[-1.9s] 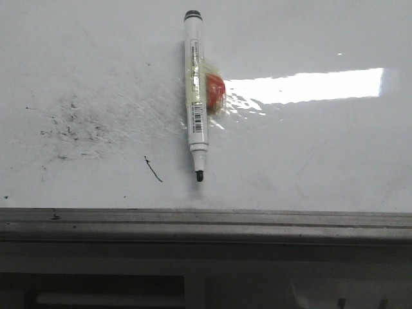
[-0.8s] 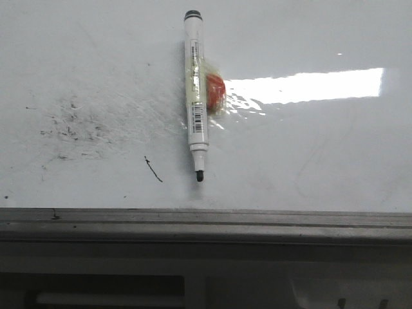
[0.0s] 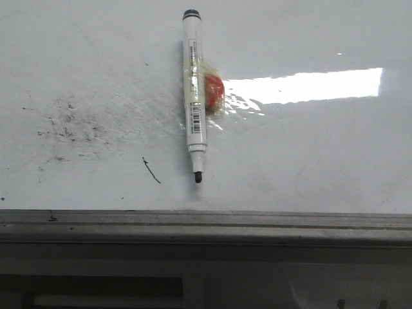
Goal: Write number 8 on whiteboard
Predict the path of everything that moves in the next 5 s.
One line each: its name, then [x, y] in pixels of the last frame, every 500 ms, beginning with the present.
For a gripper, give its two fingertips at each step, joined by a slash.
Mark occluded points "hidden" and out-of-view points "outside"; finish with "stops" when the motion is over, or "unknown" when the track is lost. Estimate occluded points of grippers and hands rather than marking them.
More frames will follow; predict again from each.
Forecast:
white marker with taped red magnet: [195, 95] [200, 95] [197, 87] [194, 79] [191, 71] [187, 62] [183, 53] [180, 48] [190, 29] [281, 11] [340, 6]
left gripper: outside outside outside outside [197, 130]/[192, 121] [178, 139]/[175, 118] [159, 149]/[157, 115] [148, 154]/[147, 113] [90, 66]/[84, 45] outside outside

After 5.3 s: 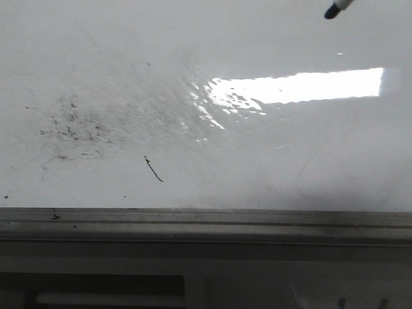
white marker with taped red magnet: [341, 5] [386, 19] hidden [348, 8] [350, 13] [352, 19] [372, 40] [389, 65] [377, 75] [354, 23] [354, 8]
right gripper: outside outside outside outside outside [336, 6]/[354, 5] [354, 23]/[372, 19] [370, 44]/[388, 37] [354, 57]/[373, 46] [332, 11]/[351, 8] outside

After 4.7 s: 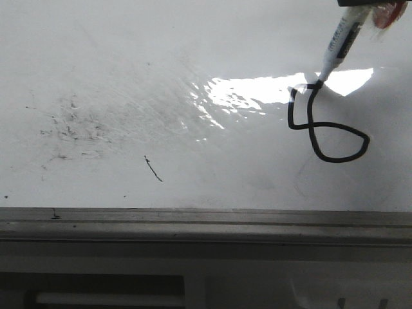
white marker with taped red magnet: [358, 10] [351, 8] [373, 29] [309, 15] [272, 10] [254, 10] [248, 10] [257, 8] [261, 8] [227, 91] [201, 138]
left gripper: outside outside outside [206, 164]/[183, 100] [219, 156]/[193, 97] [239, 143]/[209, 93] [245, 146]/[227, 114] [256, 142]/[235, 108] [256, 140]/[236, 108] [205, 228]/[183, 187] [165, 270]/[144, 229]
right gripper: [340, 2]/[357, 1] outside outside outside outside outside outside outside outside outside [245, 32]/[274, 29]

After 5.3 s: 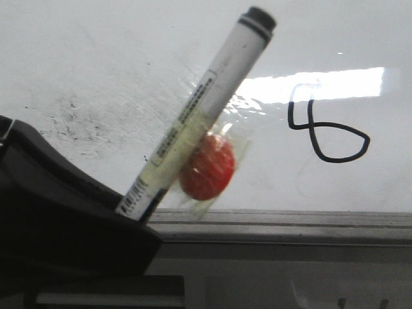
white marker with taped red magnet: [192, 134] [207, 105] [205, 89] [215, 77] [214, 57] [226, 71] [234, 91] stops
left gripper: [151, 254]/[132, 219] [182, 185]/[164, 167] [185, 153]/[168, 135] [198, 133]/[181, 115] [202, 108]/[187, 85] [215, 128]/[200, 85] [227, 138]/[207, 74] [220, 78]/[196, 34] outside outside outside

